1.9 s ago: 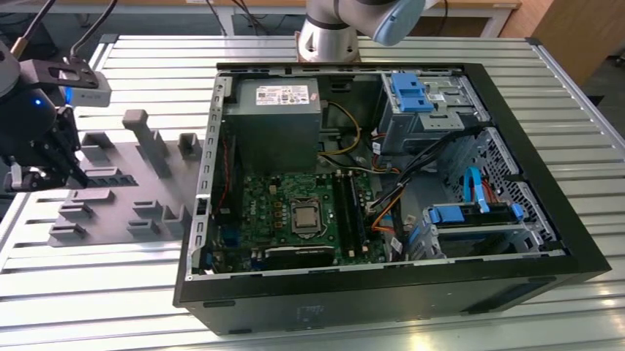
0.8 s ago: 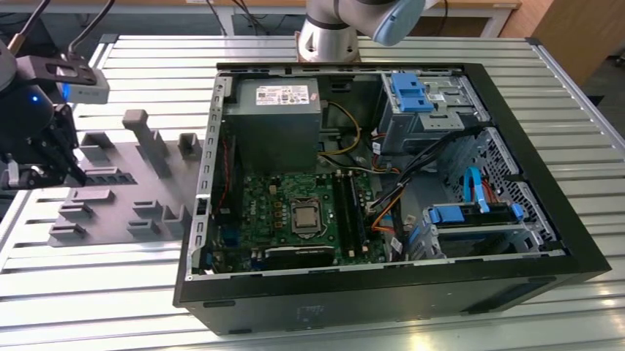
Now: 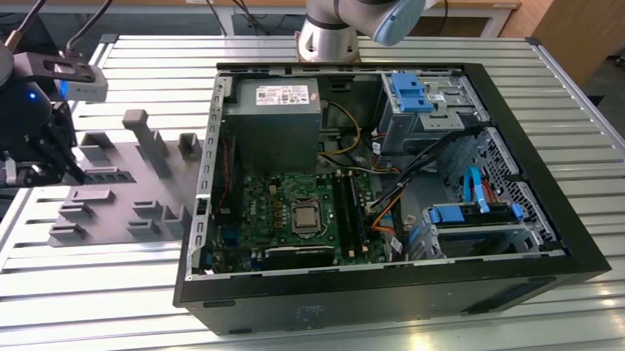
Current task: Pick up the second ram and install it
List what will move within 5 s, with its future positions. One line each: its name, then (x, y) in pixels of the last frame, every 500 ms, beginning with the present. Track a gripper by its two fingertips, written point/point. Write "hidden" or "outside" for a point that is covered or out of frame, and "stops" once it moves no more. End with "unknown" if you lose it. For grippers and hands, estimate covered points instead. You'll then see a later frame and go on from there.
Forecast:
green RAM stick: (86, 178) (85, 177) (84, 176) (83, 174) (82, 173) (80, 171) (79, 170) (77, 168) (76, 167) stops
gripper: (80, 181)/(79, 184) (79, 180)/(78, 183) (78, 179)/(77, 181) (76, 177)/(75, 180) (74, 176)/(73, 178) (73, 174)/(72, 176) (71, 172)/(70, 175) (70, 171)/(69, 173) stops

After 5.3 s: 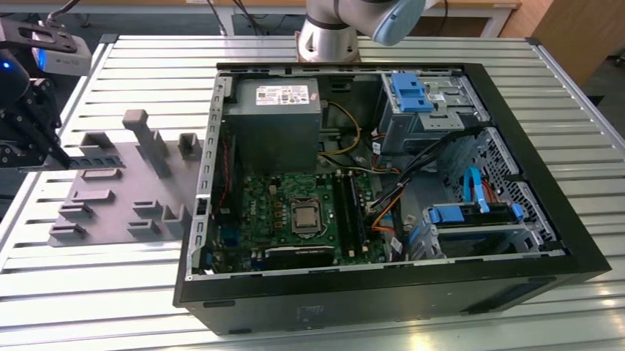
green RAM stick: (73, 163) (72, 162) (71, 161) (71, 160) (70, 159) (69, 158) (69, 157) (67, 156) (66, 155) stops
gripper: (66, 167)/(65, 169) (64, 165)/(63, 168) (64, 165)/(63, 167) (64, 165)/(63, 167) (63, 164)/(62, 166) (62, 163)/(61, 166) (61, 162)/(60, 164) (60, 161)/(59, 163) stops

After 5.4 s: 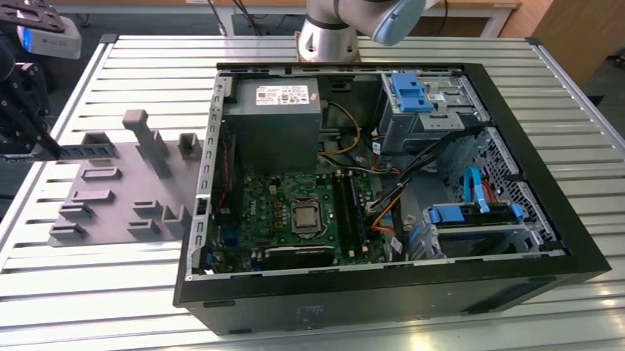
green RAM stick: (63, 152) (61, 151) (60, 150) (59, 149) (58, 148) (57, 147) (56, 146) (56, 145) stops
gripper: (56, 157)/(55, 159) (55, 156)/(54, 158) (54, 155)/(53, 157) (53, 154)/(52, 156) (52, 153)/(51, 155) (51, 152)/(50, 154) (51, 151)/(49, 153) (50, 150)/(49, 153) (49, 149)/(48, 152) stops

